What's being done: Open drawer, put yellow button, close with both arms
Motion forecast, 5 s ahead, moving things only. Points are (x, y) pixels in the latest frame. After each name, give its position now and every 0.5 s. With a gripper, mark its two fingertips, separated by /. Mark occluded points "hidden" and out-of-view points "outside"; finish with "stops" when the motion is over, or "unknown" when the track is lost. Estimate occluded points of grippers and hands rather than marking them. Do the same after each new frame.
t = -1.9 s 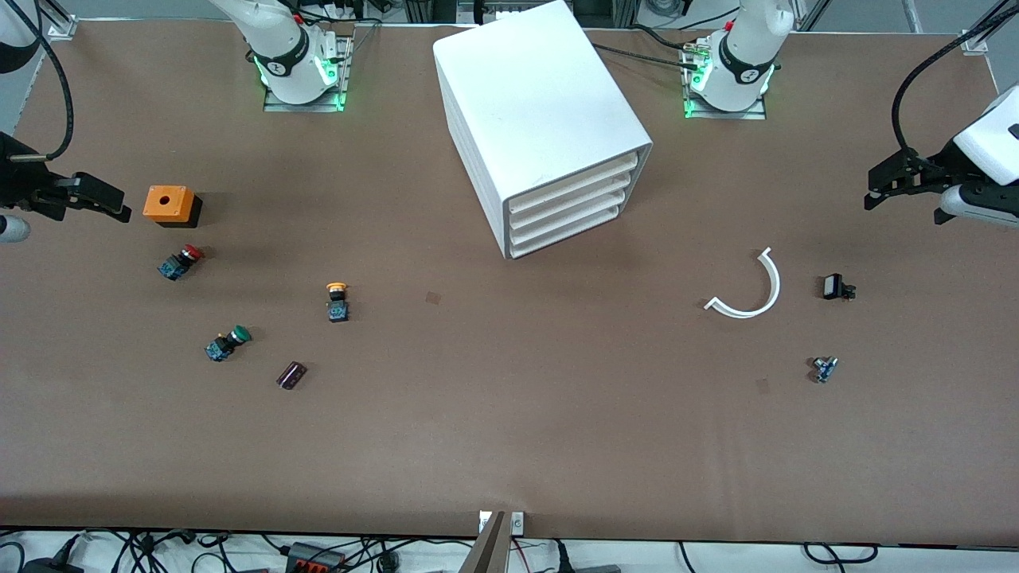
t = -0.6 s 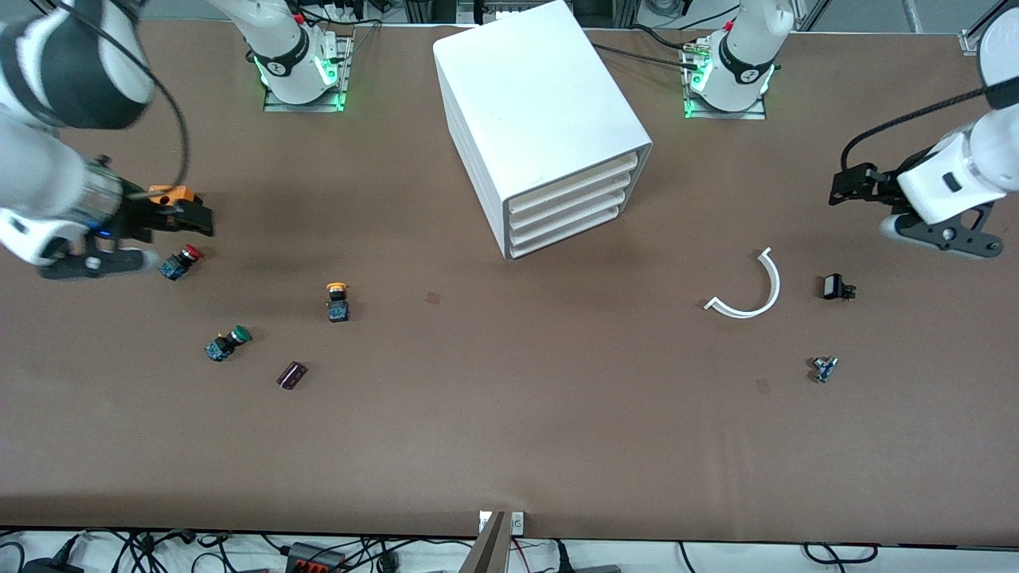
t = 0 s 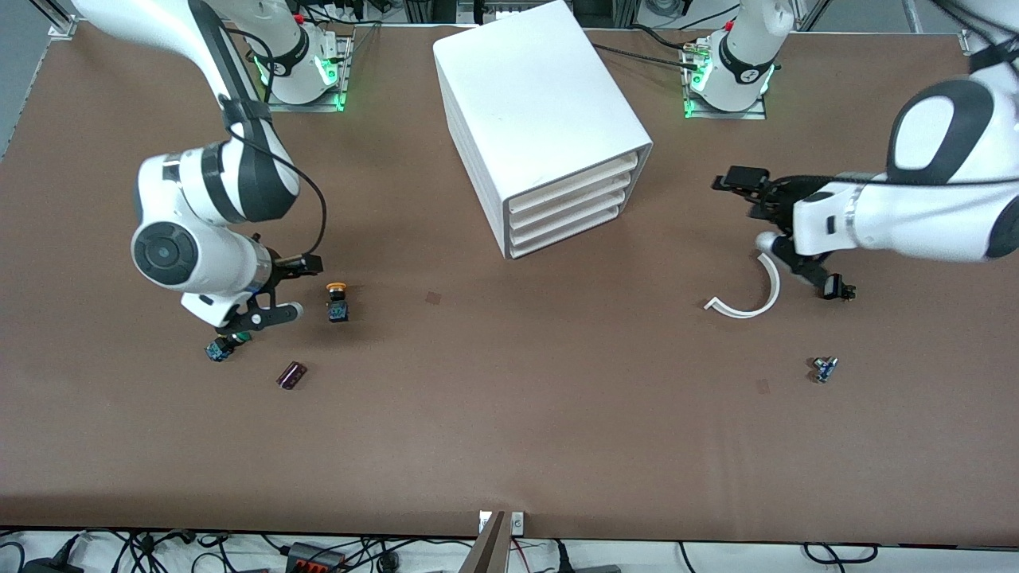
yellow button: (337, 302) (337, 302) (337, 302) (337, 302) (337, 303) (337, 306) (358, 301) (445, 269) (532, 237) (579, 221) (587, 222)
white drawer: (564, 153) (564, 153) (564, 153) (564, 153) (567, 161) (580, 191) (589, 213) stops
robot's left gripper: (717, 185)/(751, 211) (638, 192)/(647, 218) (603, 186)/(601, 204) (591, 169)/(590, 180) (593, 177)/(593, 180) (610, 212)/(610, 214) (620, 234)/(620, 239) (655, 237)/(663, 254) (718, 249)/(758, 259) (743, 279)/(793, 280) (740, 305)/(789, 304)
robot's right gripper: (263, 280)/(311, 270) (302, 297)/(344, 289) (313, 304)/(352, 297) (318, 305)/(349, 299) (326, 307)/(344, 303) (317, 323)/(336, 318) (358, 312)/(381, 305) (464, 258)/(488, 251) (541, 227)/(564, 219) (571, 231)/(592, 222) (574, 228)/(595, 220)

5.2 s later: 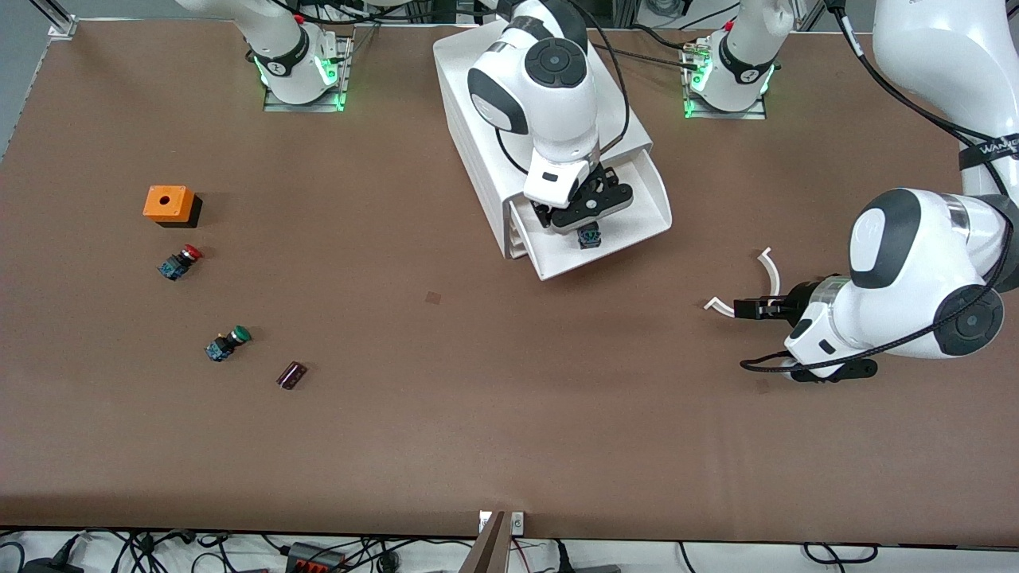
yellow button: (588, 224) (588, 224) (588, 224) (588, 224) (582, 216) (571, 196) (565, 181) hidden hidden hidden hidden
white drawer: (589, 213) (589, 213) (589, 213) (589, 213) (586, 205) (577, 186) (570, 167) (564, 154) stops
robot's left gripper: (737, 306)/(787, 303) (728, 306)/(777, 300) (663, 310)/(712, 300) (616, 293)/(662, 282) (602, 256)/(647, 245) (576, 234)/(619, 223) (565, 216)/(608, 205) (560, 205)/(604, 195) (560, 205)/(604, 196) (660, 247)/(710, 243) (790, 243)/(848, 250)
robot's right gripper: (561, 229)/(596, 215) (518, 219)/(570, 204) (383, 273)/(440, 271) (236, 318)/(293, 324) (161, 315)/(214, 328) (57, 276)/(116, 285) (39, 239)/(103, 244) (49, 234)/(111, 240) (56, 217)/(118, 222) stops

